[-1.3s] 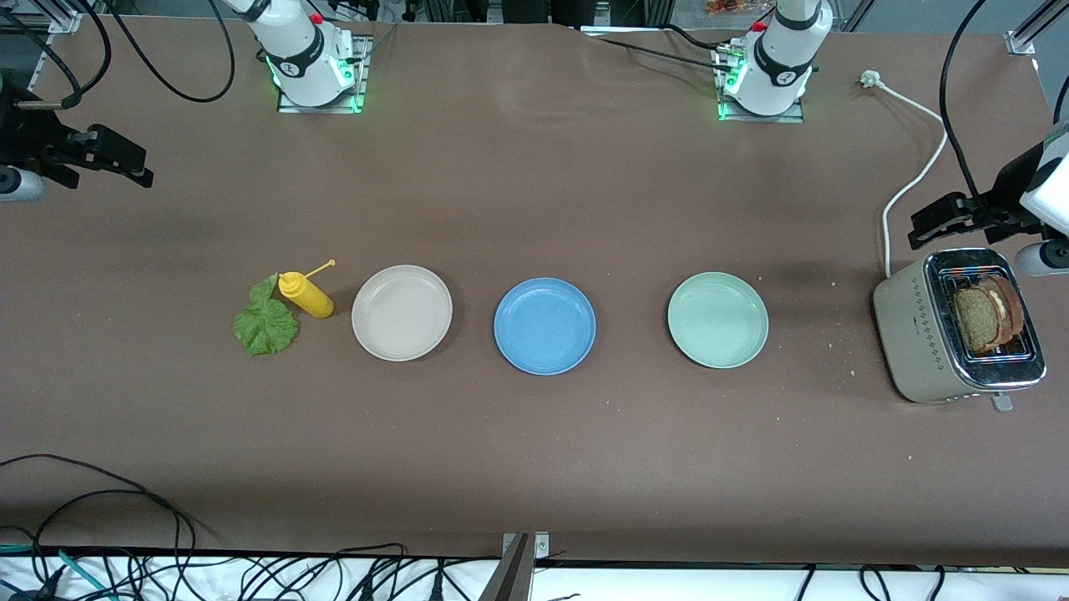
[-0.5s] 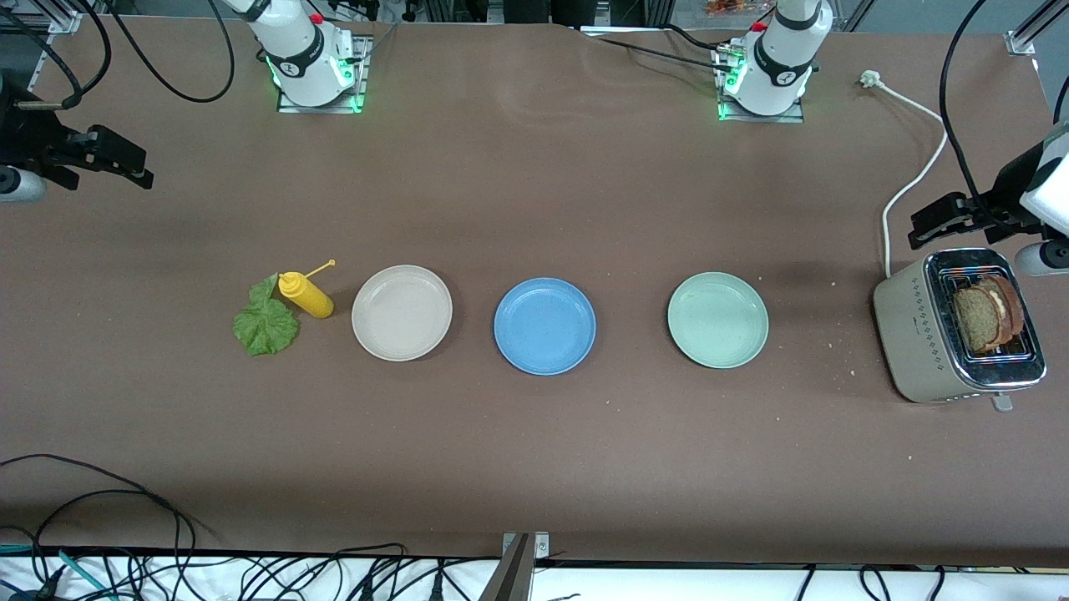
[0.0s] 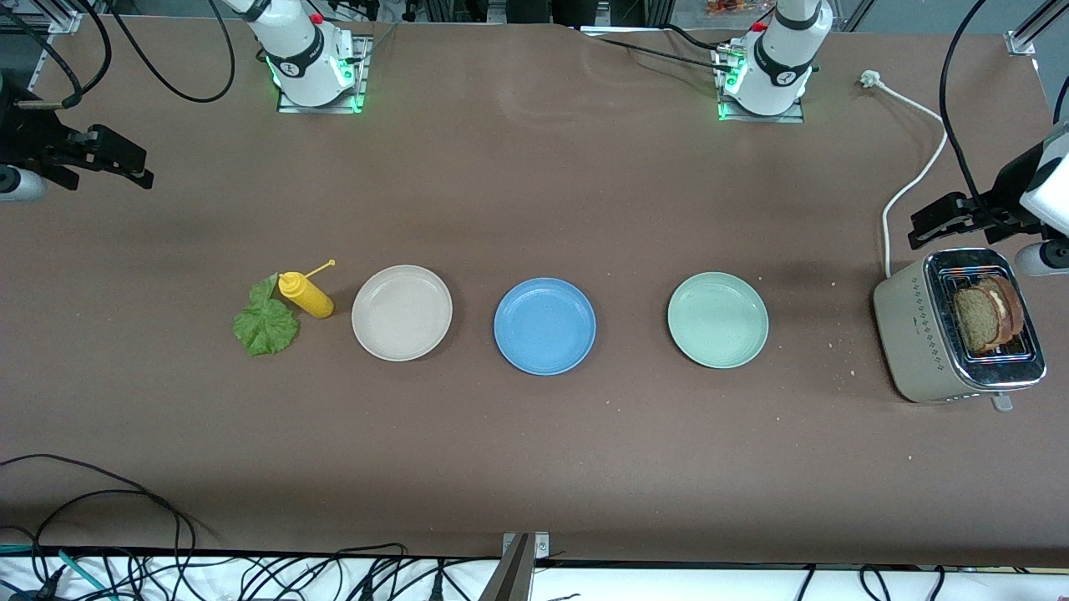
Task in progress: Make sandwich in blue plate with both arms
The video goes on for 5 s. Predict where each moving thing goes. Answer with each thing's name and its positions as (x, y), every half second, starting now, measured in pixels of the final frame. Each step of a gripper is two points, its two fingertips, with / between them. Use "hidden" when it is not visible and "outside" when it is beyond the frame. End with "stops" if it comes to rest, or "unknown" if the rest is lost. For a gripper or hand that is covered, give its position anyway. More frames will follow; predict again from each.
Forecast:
robot's left gripper: (913, 241)/(983, 237) (909, 241)/(980, 237) (902, 239)/(973, 236) (899, 231)/(969, 227) (899, 217)/(969, 214) (900, 215)/(970, 211) (901, 213)/(970, 209) (902, 212)/(971, 207) (904, 216)/(973, 211) (911, 233)/(981, 228) (936, 260)/(1005, 252)

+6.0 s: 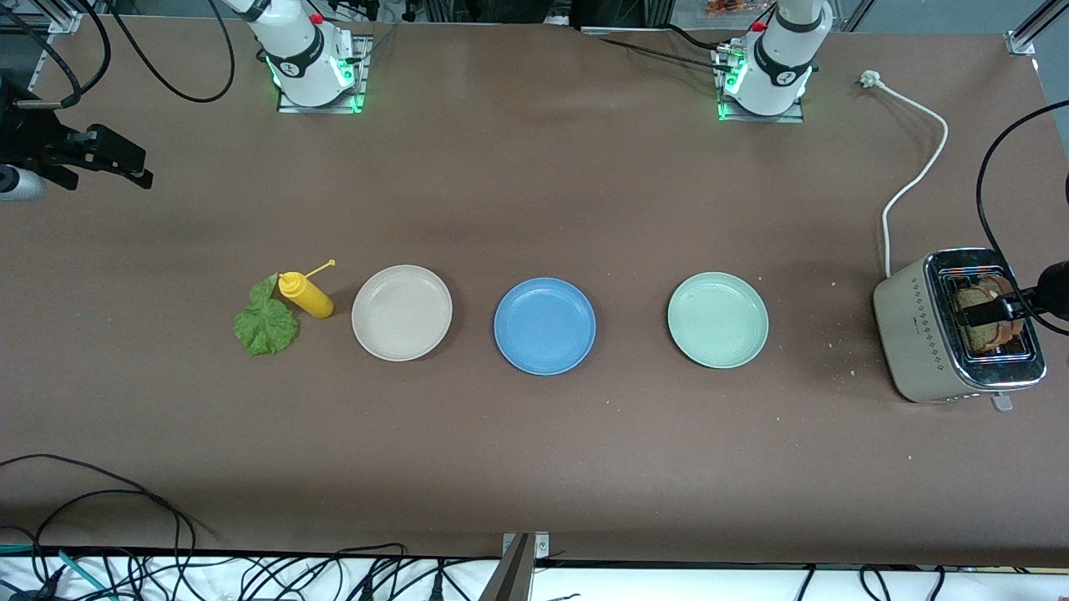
slice of brown bread: (975, 321) (975, 321) (975, 321) (972, 320) (971, 316) (975, 305) (961, 288) (829, 285) (699, 291) (619, 328) (573, 354)
robot's left gripper: (960, 317)/(1016, 303) (969, 331)/(1019, 317) (965, 331)/(1016, 318) (970, 328)/(997, 322) (979, 324)/(986, 322) (1011, 296)/(1016, 295) (991, 281)/(996, 281) (854, 278)/(858, 278) (731, 288)/(733, 288) (631, 334)/(634, 333) (585, 357)/(588, 356)

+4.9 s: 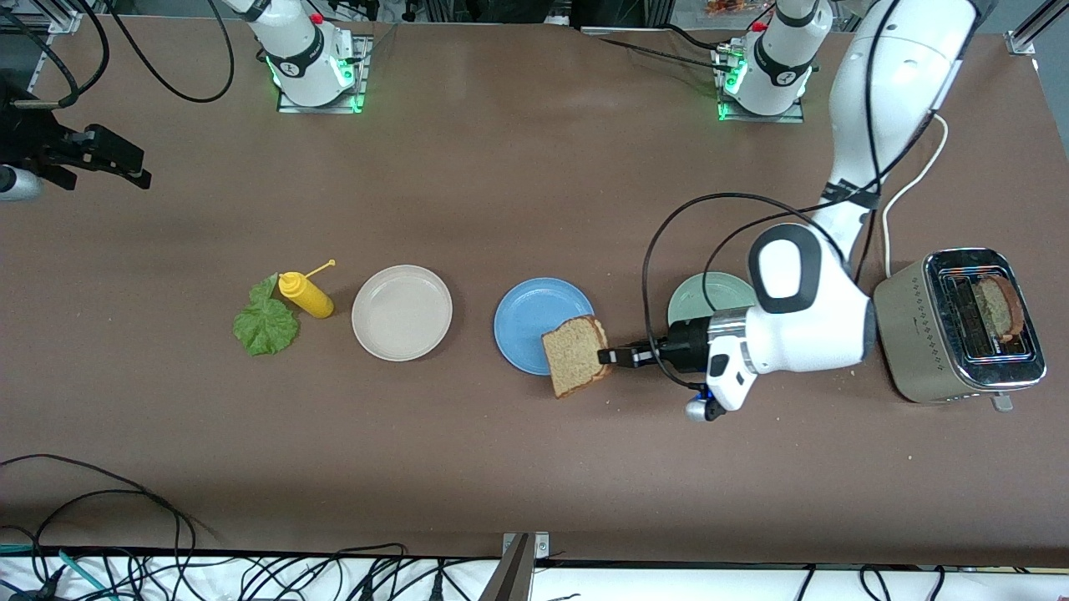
slice of brown bread: (576, 356) (564, 351) (551, 347) (542, 343) (544, 338) (553, 334) (548, 326) (541, 326) (543, 328) stops
robot's left gripper: (598, 355)/(601, 354) (572, 356)/(574, 355) (560, 347)/(562, 346) (560, 344)/(563, 343) (561, 338)/(564, 338) (569, 334)/(571, 334) (564, 328)/(567, 327) (558, 327)/(560, 326) (555, 329)/(561, 327) (576, 355)/(602, 345) (633, 379)/(664, 372)

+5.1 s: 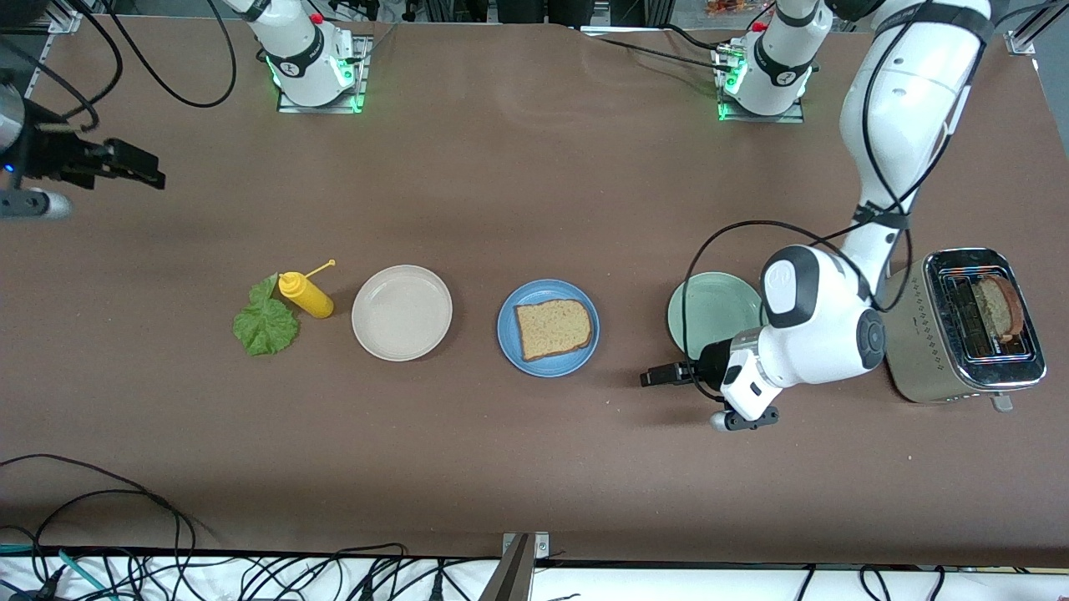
green lettuce leaf: (266, 321) (266, 321) (266, 321) (265, 321) (257, 321) (233, 317) (216, 301) (270, 282) (403, 288) (485, 313) (522, 341)
robot's left gripper: (643, 378)/(679, 376) (729, 370)/(780, 377) (839, 339)/(895, 340) (897, 314)/(960, 311) (937, 293)/(999, 284) (918, 284)/(980, 278) (905, 282)/(967, 277) stops
robot's right gripper: (95, 183)/(160, 184) (144, 253)/(201, 254) (191, 299)/(240, 301) (230, 308)/(273, 309) (247, 310)/(270, 311) (242, 313)/(247, 313) (198, 282)/(205, 282) (264, 260)/(271, 260) (404, 272)/(410, 274) (503, 302)/(508, 304) (535, 329)/(539, 332)

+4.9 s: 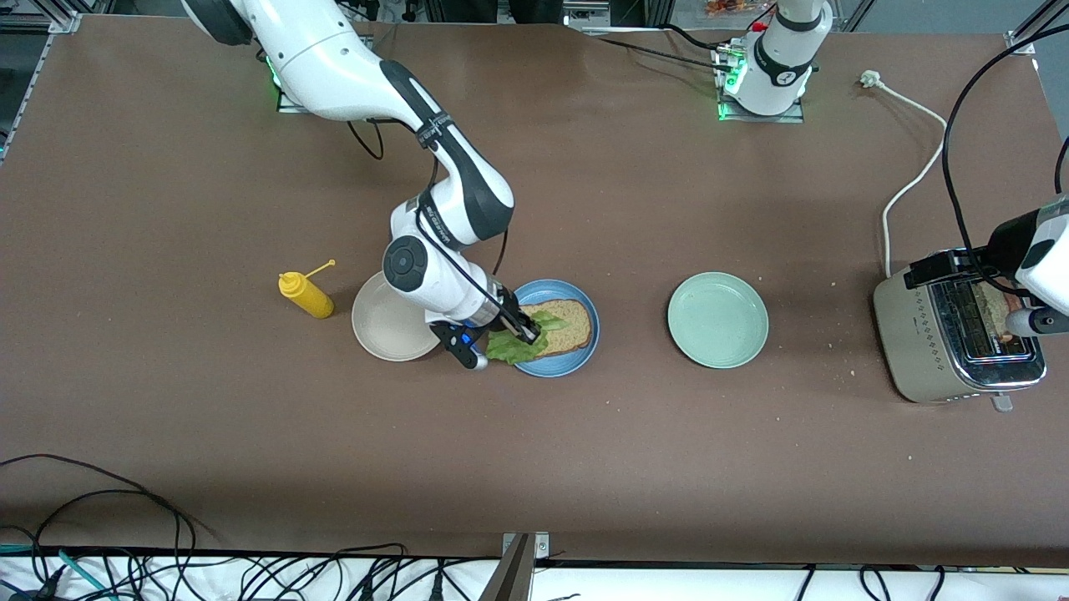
green lettuce leaf: (519, 341) (541, 340) stops
robot's right gripper: (532, 328)/(535, 331) (547, 316)/(560, 330) (492, 303)/(533, 326) (376, 294)/(429, 298) (239, 279)/(293, 268) (191, 269)/(236, 245) (208, 280)/(234, 243) (252, 299)/(265, 256) (280, 311)/(289, 267) (296, 312)/(303, 272) (313, 308)/(316, 292)

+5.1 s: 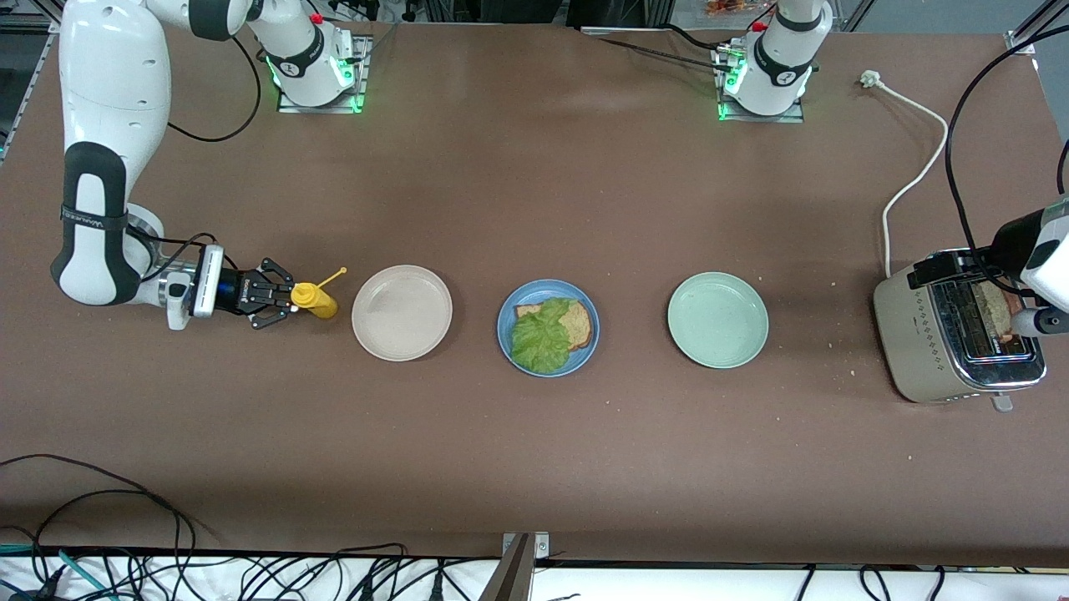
yellow mustard bottle: (314, 299) (310, 310) (320, 328) (362, 336) (395, 324) (425, 312) (442, 303) (440, 299) (410, 312) (355, 316) (316, 316)
robot's left gripper: (911, 281)/(973, 275) (911, 281)/(973, 275) (912, 281)/(973, 275) (912, 281)/(973, 275) (912, 281)/(973, 274) (912, 280)/(973, 274) (912, 280)/(973, 274) (906, 280)/(968, 274) (901, 275)/(966, 271) (918, 287)/(980, 284) (955, 313)/(1014, 305)
robot's right gripper: (314, 305)/(315, 296) (308, 312)/(309, 310) (318, 331)/(318, 329) (354, 339)/(354, 337) (409, 333)/(409, 331) (448, 313)/(448, 312) (459, 306)/(459, 305) (455, 305)/(455, 303) (401, 318)/(401, 316) (359, 319)/(359, 315) (284, 316)/(284, 313)

